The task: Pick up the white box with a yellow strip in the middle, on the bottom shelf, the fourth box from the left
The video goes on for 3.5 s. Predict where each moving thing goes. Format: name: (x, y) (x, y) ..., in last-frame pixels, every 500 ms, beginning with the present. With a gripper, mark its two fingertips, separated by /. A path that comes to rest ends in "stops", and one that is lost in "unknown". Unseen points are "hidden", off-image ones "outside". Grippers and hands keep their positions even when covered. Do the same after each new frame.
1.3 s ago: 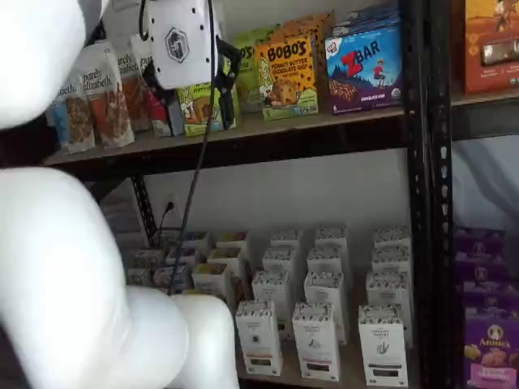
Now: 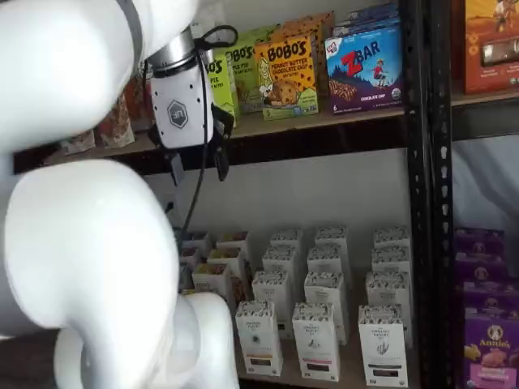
gripper: (181, 174)/(222, 170) (177, 196)/(215, 192) (175, 218)/(210, 216) (183, 231)/(215, 228) (187, 257)/(218, 256) (198, 278)/(228, 278) (212, 288)/(240, 287) (218, 293)/(245, 293)

